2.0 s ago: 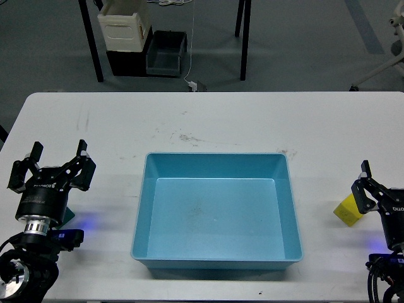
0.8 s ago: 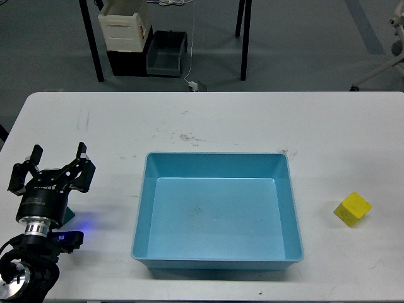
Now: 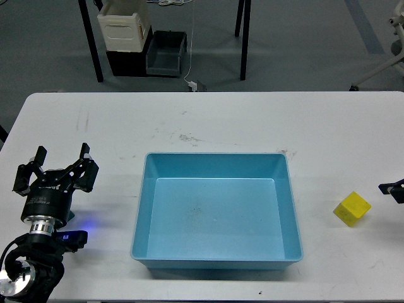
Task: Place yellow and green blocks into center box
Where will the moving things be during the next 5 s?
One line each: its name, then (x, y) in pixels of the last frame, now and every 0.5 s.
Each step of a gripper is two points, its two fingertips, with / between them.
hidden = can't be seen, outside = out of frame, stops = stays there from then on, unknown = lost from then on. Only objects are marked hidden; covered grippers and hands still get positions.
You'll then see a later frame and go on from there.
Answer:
yellow block: (352, 209) (352, 209) (352, 209) (349, 171) (345, 124) (304, 92) (255, 168) (233, 205) (231, 213) stops
robot's left gripper: (48, 146)/(88, 145) (49, 144)/(89, 142) (52, 144)/(91, 141) (52, 145)/(91, 142) (52, 145)/(91, 142) (49, 142)/(88, 139) (47, 136)/(87, 133) (22, 118)/(64, 115) (7, 101)/(53, 110) outside/(21, 77) outside/(7, 29)
robot's right gripper: (383, 187)/outside (353, 210)/(372, 185) (353, 217)/(372, 194) (340, 217)/(353, 201) (346, 180)/(349, 176) (284, 98)/(287, 92) (248, 179)/(249, 172) (232, 223)/(232, 187) (210, 193)/(217, 158) (133, 92)/(157, 72) (237, 13)/(247, 31)

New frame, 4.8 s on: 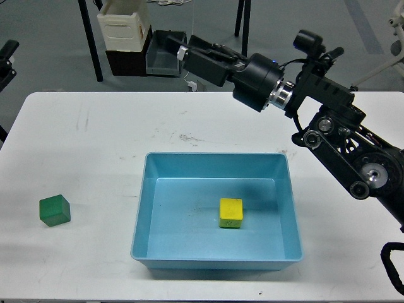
green block: (56, 210) (56, 210) (56, 210) (56, 210) (56, 210) (53, 215) (46, 224) (43, 228) (41, 230) (39, 232) (87, 192)
robot's left gripper: outside/(8, 36) outside (76, 31)/(62, 32) (83, 196)/(64, 168) (67, 208)/(47, 181) (75, 214)/(55, 189) (69, 213)/(49, 189) (52, 227)/(31, 203) (57, 228)/(42, 208) (56, 225)/(48, 214) (57, 181)/(49, 172)
robot's right gripper: (188, 30)/(208, 35) (321, 18)/(307, 48) (391, 77)/(359, 104) outside/(380, 123) outside/(379, 128) outside/(378, 131) outside/(376, 133) outside/(374, 135) stops

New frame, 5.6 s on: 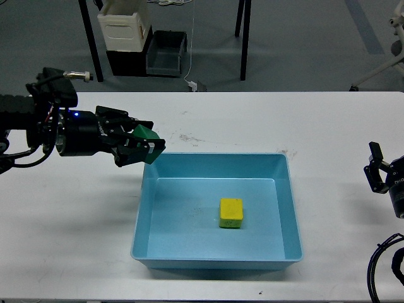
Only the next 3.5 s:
green block: (145, 144) (183, 179) (181, 196) (183, 203) stops
robot's left gripper: (155, 132)/(148, 122) (204, 173)/(199, 159) (203, 201)/(198, 177) (201, 215)/(195, 179) (235, 166)/(218, 155) (149, 67)/(165, 98) (56, 76)/(100, 96) (57, 117)/(99, 126)
robot's right gripper: outside/(375, 141) outside/(375, 142) outside/(375, 142) outside/(368, 142) (397, 110)/(357, 132) outside/(368, 118) outside/(364, 112) outside/(372, 132)

